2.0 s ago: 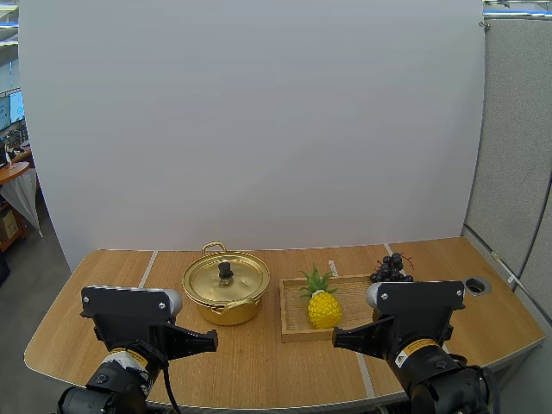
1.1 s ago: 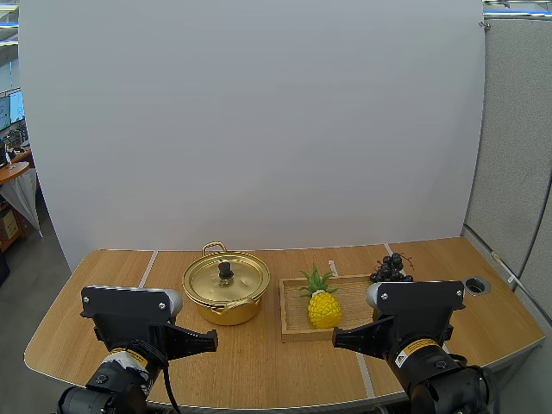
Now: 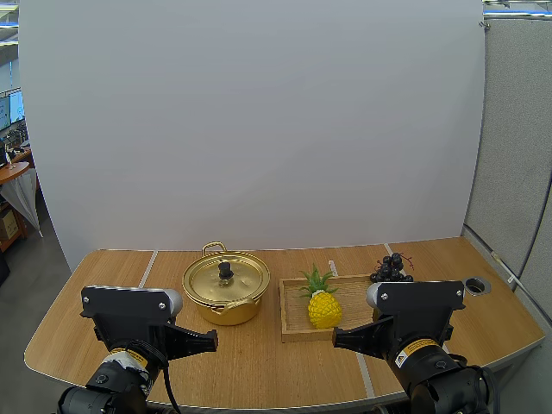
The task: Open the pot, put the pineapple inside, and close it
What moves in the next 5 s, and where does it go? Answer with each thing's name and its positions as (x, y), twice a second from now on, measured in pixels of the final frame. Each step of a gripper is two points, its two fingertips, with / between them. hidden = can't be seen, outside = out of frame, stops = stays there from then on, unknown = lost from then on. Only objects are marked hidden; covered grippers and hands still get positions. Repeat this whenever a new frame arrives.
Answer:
robot's left gripper: (172, 308)/(172, 308) (172, 308)/(172, 308) (172, 308)/(172, 308) (172, 307)/(172, 307) (149, 234)/(149, 234) (132, 198)/(132, 198) (158, 225)/(158, 225) (162, 232)/(188, 234) (159, 224)/(201, 241) (189, 236)/(220, 254) (214, 246)/(240, 263)
robot's right gripper: (383, 317)/(383, 317) (383, 317)/(383, 317) (383, 317)/(383, 317) (383, 317)/(383, 317) (389, 274)/(389, 274) (407, 222)/(407, 222) (392, 264)/(392, 264) (384, 289)/(384, 289) (366, 290)/(414, 285) (348, 288)/(396, 289) (347, 288)/(395, 289)

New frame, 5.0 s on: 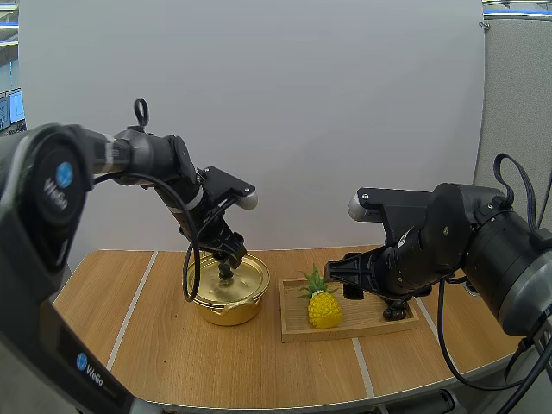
gold pot lid with black knob: (226, 278) (226, 278) (225, 278) (223, 222) (208, 115) (177, 18) (146, 0) (138, 0) stops
robot's left gripper: (214, 246)/(240, 263) (217, 257)/(241, 273) (225, 264)/(234, 269) (224, 239)/(233, 245) (202, 100)/(215, 108) outside outside outside stops
robot's right gripper: (347, 288)/(395, 289) (347, 288)/(395, 289) (347, 288)/(395, 289) (347, 288)/(395, 289) (343, 286)/(391, 288) (320, 279)/(367, 280) (317, 274)/(364, 277) (309, 270)/(351, 276) (301, 275)/(343, 276) (306, 289)/(346, 289) (307, 298)/(346, 297)

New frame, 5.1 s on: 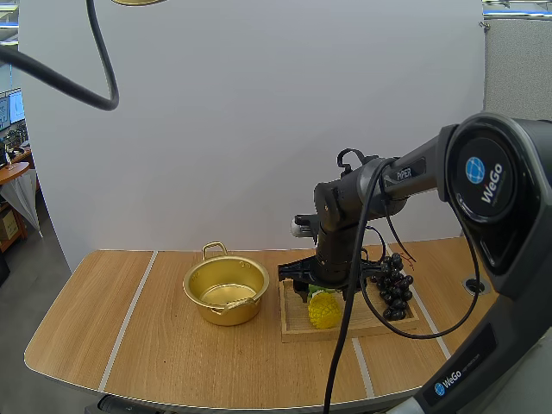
yellow toy pineapple: (323, 301) (323, 301) (322, 298) (286, 264) (230, 249) (225, 272) (227, 285) (228, 289) stops
robot's right gripper: (306, 299)/(345, 298) (304, 311)/(342, 310) (308, 315)/(340, 313) (280, 265)/(313, 260) (213, 260)/(246, 250) (212, 295)/(242, 284) (219, 300)/(249, 290) (218, 302)/(251, 290) (215, 274)/(251, 263) (236, 216)/(280, 207) (276, 198)/(327, 191)

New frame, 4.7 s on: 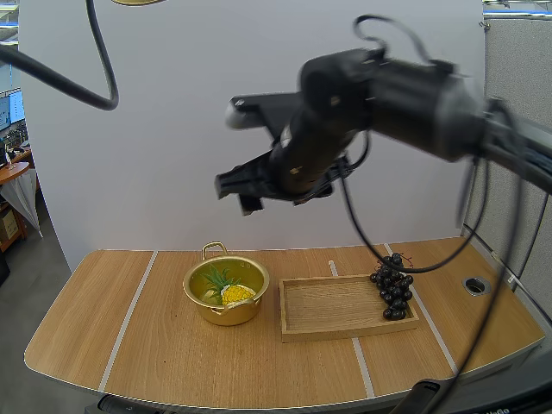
gold pot lid with black knob: (138, 0) (138, 0) (138, 0) (138, 0) (148, 11) (175, 40) (201, 68) (213, 177) (220, 248) (221, 261) (222, 274)
robot's left gripper: outside outside outside outside outside outside (190, 72)/(206, 78) (213, 193)/(225, 199) (219, 238)/(229, 245) (222, 260)/(230, 267) (223, 262)/(231, 269)
robot's right gripper: (252, 205)/(300, 197) (296, 205)/(349, 197) (312, 275)/(361, 259) (334, 254)/(334, 254) stops

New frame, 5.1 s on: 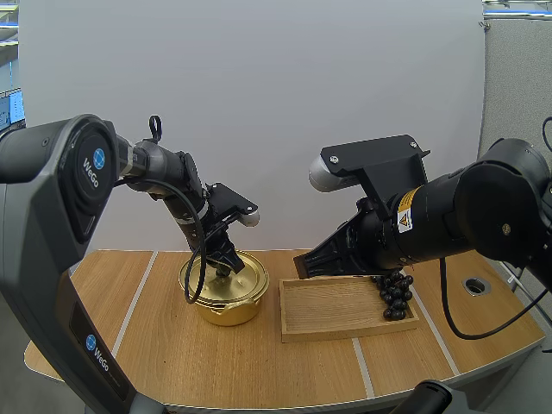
robot's left gripper: (223, 262)/(232, 268) (226, 263)/(234, 270) (220, 248)/(243, 265) (203, 136)/(234, 160) (158, 65)/(205, 98) (156, 84)/(157, 85) (125, 71)/(126, 72) (67, 138)/(68, 138) (99, 176)/(100, 176) (122, 203)/(122, 203) (145, 230)/(145, 230)
robot's right gripper: (334, 254)/(334, 254) (334, 254)/(334, 254) (334, 254)/(334, 254) (334, 254)/(334, 254) (334, 254)/(334, 254) (334, 254)/(334, 254) (334, 254)/(334, 254) (364, 205)/(364, 205) (411, 177)/(411, 177) (452, 161)/(452, 161) (391, 265)/(391, 265)

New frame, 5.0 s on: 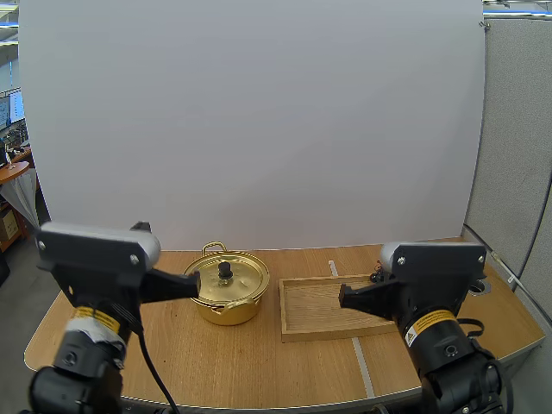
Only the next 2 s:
robot's left gripper: (145, 230)/(145, 230) (158, 268)/(159, 268) (167, 306)/(167, 306) stops
robot's right gripper: (391, 265)/(391, 265) (388, 296)/(388, 296) (375, 317)/(375, 317) stops

